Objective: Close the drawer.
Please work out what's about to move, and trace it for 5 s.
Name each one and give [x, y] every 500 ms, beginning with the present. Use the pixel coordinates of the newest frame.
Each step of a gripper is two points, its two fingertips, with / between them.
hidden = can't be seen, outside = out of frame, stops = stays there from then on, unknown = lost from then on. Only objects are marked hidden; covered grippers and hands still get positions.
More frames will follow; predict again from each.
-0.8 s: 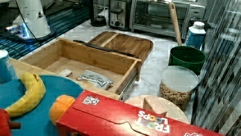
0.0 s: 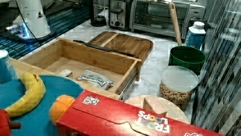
wooden drawer with black handle: [84, 71] [84, 71] [84, 71] [84, 71] [82, 72] [80, 74] [78, 75] [72, 81] [65, 87] [50, 102] [46, 105]
robot gripper: outside outside [121, 19]/[122, 18] [120, 30]/[122, 29] [115, 38]/[117, 38] [109, 46]/[111, 45] [102, 54]/[105, 53] [98, 59]/[100, 58] [93, 64]/[96, 63] [80, 78]/[83, 76] [77, 80]/[80, 79]

